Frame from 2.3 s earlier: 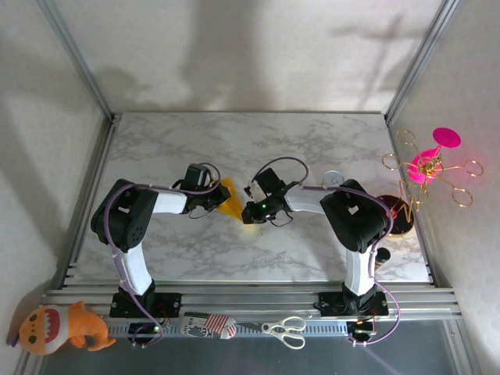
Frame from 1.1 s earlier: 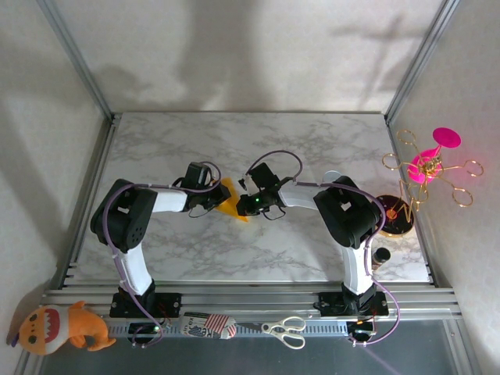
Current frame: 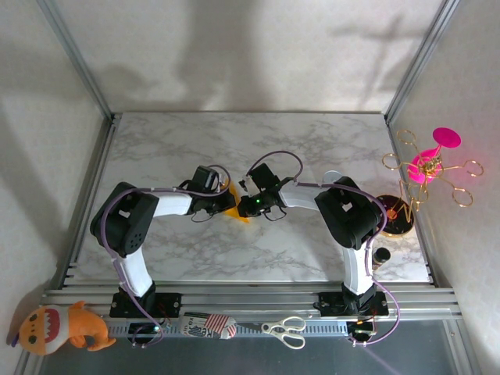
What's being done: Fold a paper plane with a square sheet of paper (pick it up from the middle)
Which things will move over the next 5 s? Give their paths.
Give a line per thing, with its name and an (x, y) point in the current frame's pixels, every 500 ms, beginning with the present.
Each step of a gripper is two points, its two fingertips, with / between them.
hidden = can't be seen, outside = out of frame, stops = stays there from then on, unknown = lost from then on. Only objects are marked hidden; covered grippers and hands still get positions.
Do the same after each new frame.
robot's left gripper: (233, 204)/(234, 203) (220, 191)/(221, 191) (198, 178)/(200, 177) (224, 184)/(225, 183) (216, 186)/(217, 185) (210, 172)/(212, 171) (225, 189)/(226, 189) (223, 192)/(224, 192) stops
robot's right gripper: (241, 215)/(241, 215) (241, 216)/(242, 216) (242, 216)/(242, 216) (242, 216)/(242, 216) (242, 216)/(242, 216) (241, 216)/(242, 216) (241, 216)/(242, 216) (237, 211)/(238, 211) (231, 205)/(231, 205) (234, 209)/(235, 209) (242, 215)/(242, 215)

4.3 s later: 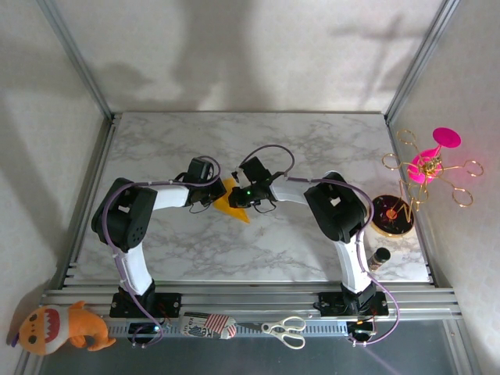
robot's left gripper: (223, 192)/(223, 192) (223, 192)/(223, 192) (223, 191)/(223, 191) (232, 192)/(235, 190) (236, 200)/(236, 199) (236, 199)/(236, 199) (236, 199)/(236, 199) (235, 199)/(235, 199) (235, 199)/(235, 199) (232, 194)/(237, 192) (211, 192)/(218, 185)
robot's right gripper: (231, 205)/(231, 205) (240, 215)/(240, 215) (243, 215)/(244, 215) (243, 216)/(243, 215) (244, 215)/(244, 215) (246, 218)/(247, 218) (243, 213)/(243, 213) (247, 213)/(248, 213) (253, 216)/(253, 216) (256, 211)/(257, 211) (239, 200)/(241, 200)

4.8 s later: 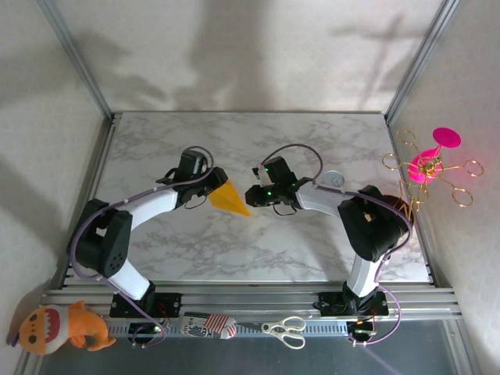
orange folded paper: (227, 196) (227, 196) (227, 196) (228, 200) (229, 201) (228, 200) (228, 192) (227, 178) (221, 177) (212, 177) (202, 177)
robot's left gripper: (217, 182)/(224, 177) (214, 195)/(221, 187) (218, 196)/(223, 190) (220, 198)/(226, 192) (221, 198)/(226, 192) (221, 198)/(225, 194) (214, 192)/(219, 186) (221, 179)/(225, 170) (224, 169)/(225, 166) (222, 170)/(222, 169) (209, 159)/(209, 159)
robot's right gripper: (246, 200)/(248, 200) (242, 205)/(244, 205) (242, 206)/(244, 206) (240, 209)/(243, 210) (235, 192)/(240, 193) (233, 196)/(237, 196) (235, 192)/(235, 192) (232, 171)/(232, 171) (230, 172)/(230, 172) (241, 163)/(246, 167) (269, 158)/(288, 163)

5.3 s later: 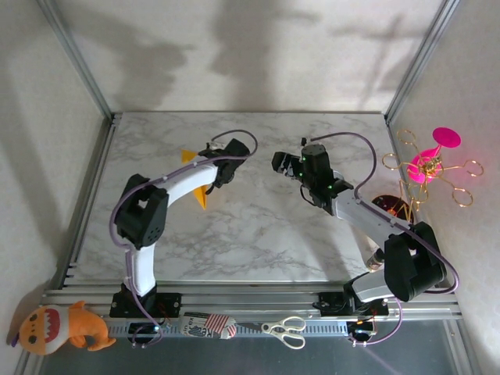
orange folded paper: (197, 177) (212, 185) (219, 188) (223, 189) (224, 189) (239, 192) stops
robot's left gripper: (206, 171)/(206, 171) (221, 181)/(221, 182) (236, 186)/(246, 187) (234, 195)/(239, 194) (216, 195)/(219, 194) (228, 197)/(231, 197) (236, 196)/(239, 196) (232, 199)/(235, 198) (229, 199)/(230, 198) stops
robot's right gripper: (278, 157)/(300, 162) (286, 159)/(306, 166) (293, 162)/(312, 172) (291, 163)/(308, 173) (280, 172)/(296, 181) (270, 175)/(286, 184) (262, 184)/(274, 193) (256, 196)/(266, 204) (253, 199)/(261, 207) (250, 201)/(257, 207) (247, 200)/(252, 206)

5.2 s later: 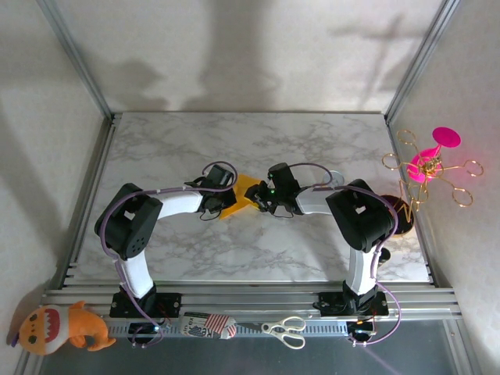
orange folded paper: (241, 194) (240, 194) (248, 193) (255, 193) (260, 193) (261, 194) (263, 195) (264, 196) stops
robot's left gripper: (229, 200)/(229, 200) (227, 200)/(230, 199) (226, 189)/(242, 189) (236, 198)/(252, 207) (244, 202)/(254, 212) (247, 204)/(252, 209) (250, 207)/(251, 209) (252, 210)/(253, 211) stops
robot's right gripper: (245, 197)/(249, 202) (246, 202)/(247, 203) (253, 193)/(254, 194) (262, 197)/(262, 198) (261, 197)/(261, 198) (260, 197)/(261, 198) (260, 193)/(268, 202) (265, 188)/(275, 198) (264, 192)/(273, 202) (263, 199)/(268, 205) (264, 202)/(267, 205)

